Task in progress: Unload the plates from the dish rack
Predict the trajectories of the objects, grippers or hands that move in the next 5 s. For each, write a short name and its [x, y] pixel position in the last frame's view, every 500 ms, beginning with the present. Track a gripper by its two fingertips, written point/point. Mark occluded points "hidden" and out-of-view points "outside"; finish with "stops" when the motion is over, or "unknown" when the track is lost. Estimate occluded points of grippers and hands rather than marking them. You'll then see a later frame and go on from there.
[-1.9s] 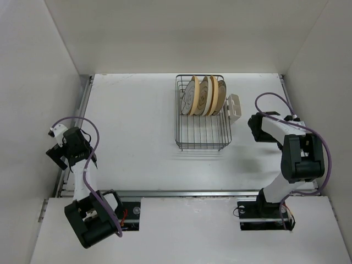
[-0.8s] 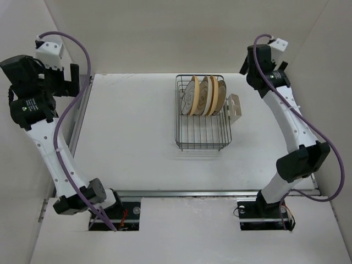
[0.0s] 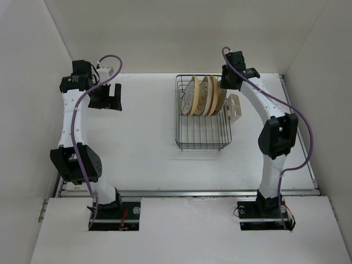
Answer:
white plate with green lettered rim: [219, 98] [219, 97] [223, 84] hidden [148, 124] [146, 124] [145, 125] [142, 120] [140, 118] stops
yellow plate: [212, 96] [212, 96] [212, 96] [212, 96] [212, 96] [212, 96] [212, 96] [212, 96] [212, 96] [212, 96] [213, 88]
robot's left gripper: [102, 107]/[122, 109] [105, 109]/[122, 109] [107, 109]/[124, 109] [118, 107]/[133, 107] [122, 105]/[135, 103] [127, 120]/[135, 119] [132, 122]/[133, 122] [128, 120]/[129, 119] [122, 119]/[127, 117] [113, 119]/[126, 114] [106, 110]/[121, 106]
robot's right gripper: [223, 86]/[228, 86] [226, 86]/[226, 86] [234, 74]/[234, 74] [248, 49]/[248, 49] [165, 81]/[165, 81] [153, 108]/[153, 108] [152, 107]/[156, 106] [179, 75]/[194, 76] [212, 80]/[223, 83] [214, 89]/[222, 90] [218, 89]/[221, 90]

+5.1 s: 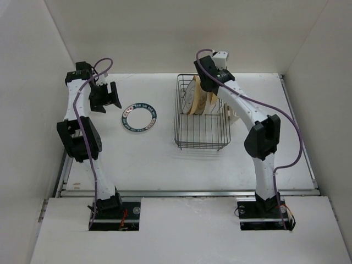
yellow plate: [213, 86] hidden [143, 138] [141, 145] [143, 149] stops
cream plate: [206, 96] [207, 96] [207, 96] [207, 96] [207, 96] [207, 96] [207, 96] [208, 95] [212, 91] [224, 71] [201, 61]
white patterned plate with thin dark rim: [201, 97] [202, 97] [202, 97] [202, 97] [202, 97] [202, 97] [202, 97] [203, 97] [206, 97] [211, 96] [213, 96]
yellow plate: [194, 95] [194, 95] [194, 95] [194, 95] [194, 95] [194, 95] [194, 95] [195, 95] [197, 94] [202, 92] [205, 92]
white patterned plate with thin dark rim: [189, 97] [189, 97] [189, 97] [189, 97] [189, 97] [189, 97] [189, 97] [190, 96] [192, 95] [197, 94] [201, 93]
wire dish rack with cutlery holder: [204, 112] [204, 112] [204, 112] [204, 112] [204, 112] [204, 112] [204, 112] [205, 112] [206, 111] [210, 111] [211, 111]
robot's left gripper: [106, 111]/[121, 107] [104, 108]/[120, 105] [84, 104]/[102, 98] [81, 108]/[100, 101] [82, 109]/[100, 102] [78, 110]/[97, 104] [75, 113]/[95, 107] [73, 114]/[94, 109] [75, 114]/[96, 109] stops
robot's right gripper: [221, 84]/[224, 84] [238, 60]/[241, 61] [153, 106]/[155, 105] [146, 141]/[149, 139] [148, 143]/[158, 137] [152, 112]/[167, 105] [203, 70]/[216, 74] [212, 84]/[217, 86] [218, 84]/[221, 84] [235, 67]/[236, 67] [231, 51]/[232, 51]

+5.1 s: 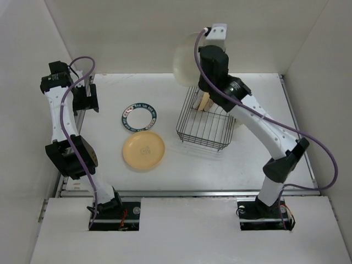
cream plate: [194, 59] [151, 123] [147, 147] [144, 149] stops
white patterned plate with thin dark rim: [213, 96] [213, 96] [213, 96] [214, 96] [221, 96] [223, 95] [223, 95] [223, 95] [221, 94] hidden [157, 89]
yellow plate: [206, 92] [206, 92] [206, 92] [208, 92] [213, 93] [215, 93] [215, 93] [215, 92] stops
white patterned plate with thin dark rim: [201, 93] [201, 93] [202, 93] [202, 93] [207, 94] [210, 95] [210, 95] [209, 94] stops
wire dish rack with cutlery holder: [211, 111] [211, 111] [211, 111] [213, 111] [221, 110] [226, 110] [226, 110] [225, 110] [221, 108] stops
robot's left gripper: [77, 114]/[98, 111] [79, 116]/[99, 113] [80, 117]/[100, 114] [81, 119]/[101, 116] [81, 120]/[101, 116] [81, 120]/[101, 117] [81, 120]/[103, 116] [90, 113]/[109, 109] [94, 110]/[110, 106] [93, 111]/[110, 108] [100, 109]/[114, 105]
robot's right gripper: [214, 53]/[215, 53] [156, 122]/[156, 122] [151, 135]/[160, 128] [161, 123]/[171, 120] [177, 123]/[188, 122] [185, 116]/[198, 114] [225, 66]/[237, 71] [229, 85]/[237, 89] [230, 88]/[231, 89] [255, 59]/[255, 59] [162, 83]/[162, 83]

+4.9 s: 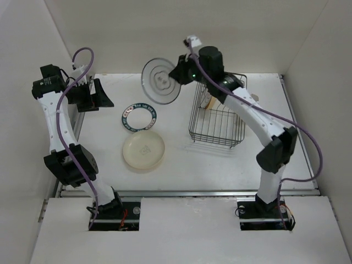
white patterned plate with thin dark rim: [161, 81] [138, 127] [136, 129] [137, 123] [132, 109] [133, 113] [136, 115] [138, 115] stops
yellow plate: [213, 90] [213, 90] [213, 90] [213, 90] [213, 90] [219, 92] stops
white patterned plate with thin dark rim: [208, 92] [208, 92] [208, 92] [208, 92] [208, 92] [214, 94] stops
wire dish rack with cutlery holder: [221, 108] [221, 108] [221, 108] [221, 108] [221, 108] [230, 110] stops
robot's left gripper: [99, 108]/[114, 105] [108, 126]/[120, 122] [120, 126]/[122, 125] [122, 122]/[123, 122] [118, 111]/[119, 110] [120, 115]/[122, 114] [120, 126]/[128, 122] [123, 122]/[131, 119] [120, 120]/[128, 119] [114, 111]/[123, 109] [113, 114]/[123, 112]
robot's right gripper: [170, 73]/[171, 73] [144, 118]/[144, 118] [141, 120]/[141, 120] [138, 115]/[144, 115] [164, 109]/[176, 111] [180, 117]/[193, 119] [184, 115]/[198, 116] [185, 96]/[201, 97] [205, 90]/[218, 92] [225, 83]/[236, 85] [226, 83]/[233, 83]

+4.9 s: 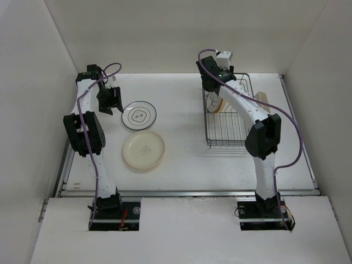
yellow plate: [221, 93] [221, 93] [222, 92] [233, 64] [236, 53] [163, 116] [145, 142] [144, 148] stops
robot's left gripper: [113, 114]/[123, 112] [113, 114]/[123, 112] [113, 114]/[123, 112] [112, 115]/[122, 113] [111, 115]/[121, 113] [100, 112]/[111, 109] [98, 112]/[109, 109] stops
robot's right gripper: [226, 83]/[233, 83] [226, 82]/[231, 82] [231, 84]/[231, 84] [245, 63]/[245, 63] [249, 53]/[249, 53] [170, 100]/[170, 100] [152, 138]/[159, 133] [164, 104]/[179, 101] [209, 87]/[224, 91] [212, 86]/[225, 91] [221, 81]/[235, 85]

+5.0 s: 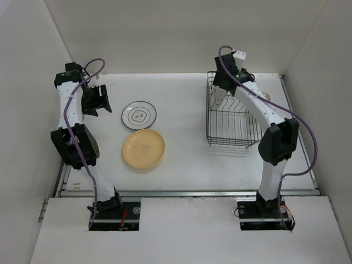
white patterned plate with thin dark rim: [219, 94] [220, 89] hidden [159, 104] [143, 114] [139, 119] [137, 107] [135, 111] [137, 113] [139, 114] [140, 114]
robot's left gripper: [98, 115]/[111, 111] [98, 115]/[110, 112] [101, 116]/[114, 112] [112, 115]/[125, 112] [120, 119]/[129, 117] [126, 119]/[127, 119] [125, 109]/[126, 108] [121, 115]/[126, 112] [119, 121]/[128, 118] [122, 123]/[132, 122] [102, 106]/[116, 103]
robot's right gripper: [221, 82]/[234, 86] [225, 87]/[226, 87] [238, 66]/[240, 66] [163, 103]/[164, 103] [146, 114]/[147, 114] [142, 119]/[142, 119] [148, 108]/[158, 111] [165, 88]/[180, 91] [172, 82]/[188, 85] [175, 86]/[191, 88] [205, 78]/[224, 84]

